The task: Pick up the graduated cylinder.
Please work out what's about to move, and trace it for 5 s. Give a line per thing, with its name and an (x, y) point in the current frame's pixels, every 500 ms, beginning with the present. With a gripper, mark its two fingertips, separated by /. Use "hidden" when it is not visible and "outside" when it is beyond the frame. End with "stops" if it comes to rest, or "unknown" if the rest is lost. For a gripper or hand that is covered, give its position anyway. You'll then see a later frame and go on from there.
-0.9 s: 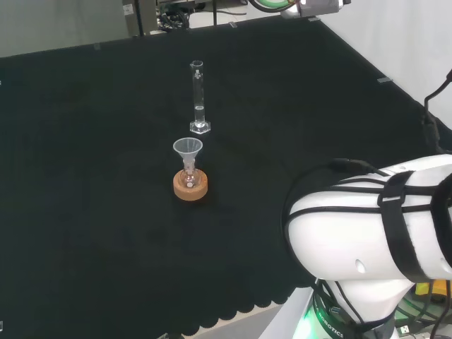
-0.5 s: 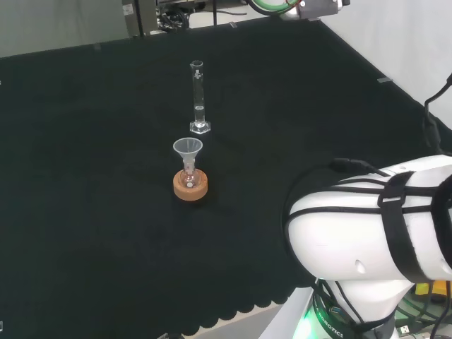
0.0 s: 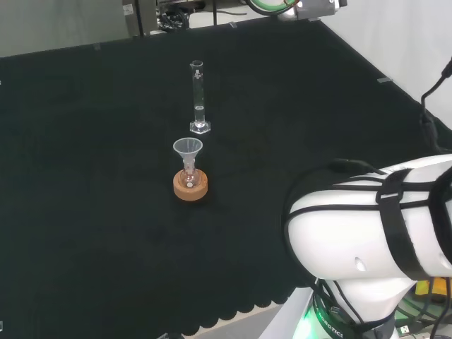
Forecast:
black and white robot gripper: outside outside (223, 12)/(236, 0) (221, 38)/(227, 7) (220, 47)/(225, 15) (217, 59)/(221, 28) (214, 72)/(218, 41) (211, 81)/(213, 52) (207, 86)/(207, 60) (203, 91)/(201, 67) (200, 95)/(199, 70)

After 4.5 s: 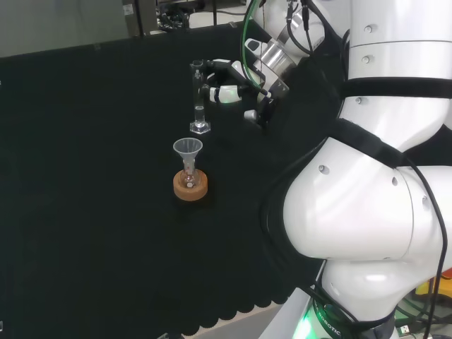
black and white robot gripper: (203, 91)/(201, 67) (200, 95)/(199, 70) (197, 98)/(197, 74) (196, 100)/(195, 77) (195, 100)/(194, 79) (194, 100)/(192, 79) (193, 99)/(190, 80) (194, 98)/(190, 86) (194, 97)/(192, 88) (191, 95)/(193, 85) (194, 91)/(194, 81)

